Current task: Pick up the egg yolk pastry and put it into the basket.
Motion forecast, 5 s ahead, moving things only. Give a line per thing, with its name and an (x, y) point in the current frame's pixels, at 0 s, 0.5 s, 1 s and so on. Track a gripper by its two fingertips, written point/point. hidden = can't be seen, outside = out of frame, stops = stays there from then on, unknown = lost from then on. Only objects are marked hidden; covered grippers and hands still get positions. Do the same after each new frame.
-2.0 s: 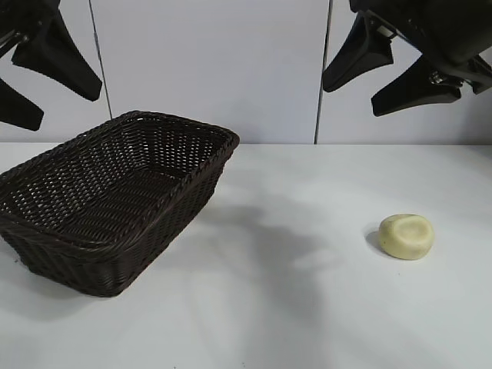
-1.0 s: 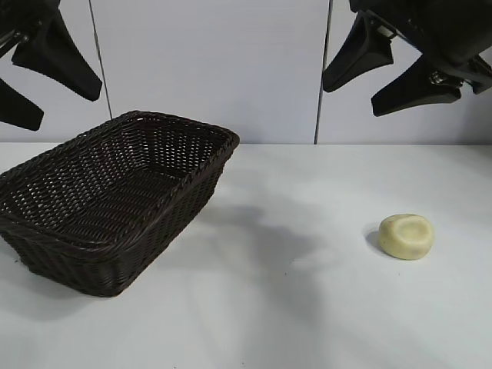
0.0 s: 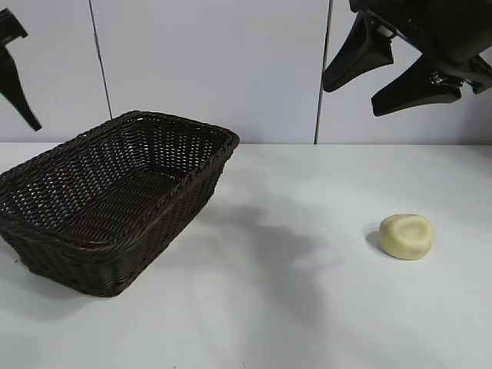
dark brown wicker basket: (114, 201) (114, 201) (114, 201) (114, 201) (117, 200) (132, 199) (150, 182) (167, 193) (170, 207) (167, 209) (167, 210)
left gripper: (38, 129)/(0, 158) (46, 162)/(0, 199) (55, 196)/(1, 243) (66, 229)/(6, 289) (58, 234)/(18, 275) (42, 224)/(20, 242) (39, 189)/(24, 198) (61, 186)/(46, 192) (73, 197)/(59, 202) (74, 201)/(60, 205) (79, 198)/(57, 203)

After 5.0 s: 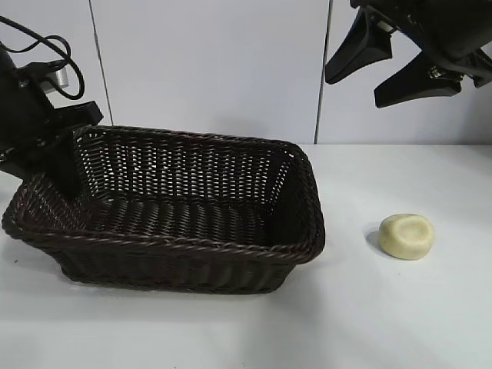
dark brown wicker basket: (166, 208) (170, 218) stops
left gripper: (76, 199)/(59, 204) (83, 181)/(34, 188) (41, 163)/(10, 166) outside outside outside outside outside outside outside outside
right gripper: (327, 82)/(377, 106) (327, 82)/(377, 106) (327, 83)/(377, 107) (327, 83)/(377, 107) (326, 86)/(376, 111) (324, 90)/(374, 115) (324, 91)/(374, 115) (336, 98)/(388, 121) (356, 111)/(410, 132) (375, 124)/(433, 142) (375, 161)/(430, 176)

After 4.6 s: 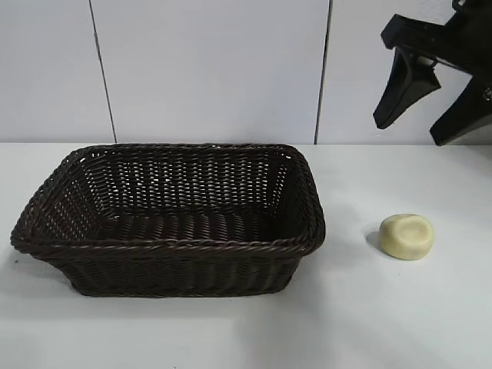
pale yellow egg yolk pastry: (406, 236) (406, 236) (407, 237) (412, 233) (399, 199) (360, 146) (303, 139) (227, 184) (168, 220) (163, 228) (162, 229)
right gripper: (379, 127)/(437, 144) (374, 170)/(428, 184) (373, 209)/(422, 219) (388, 225)/(426, 225) (389, 192)/(410, 184) (349, 138)/(370, 130) (293, 132)/(314, 124) (218, 180)/(240, 171) (162, 207)/(189, 200) (166, 174)/(214, 174) (218, 167)/(270, 176)

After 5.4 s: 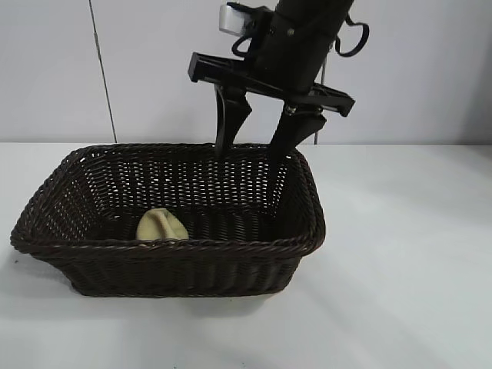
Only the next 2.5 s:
right gripper: (219, 159)/(272, 168) (319, 127)/(368, 126) (405, 119)/(457, 122) (459, 138)/(490, 142) outside outside

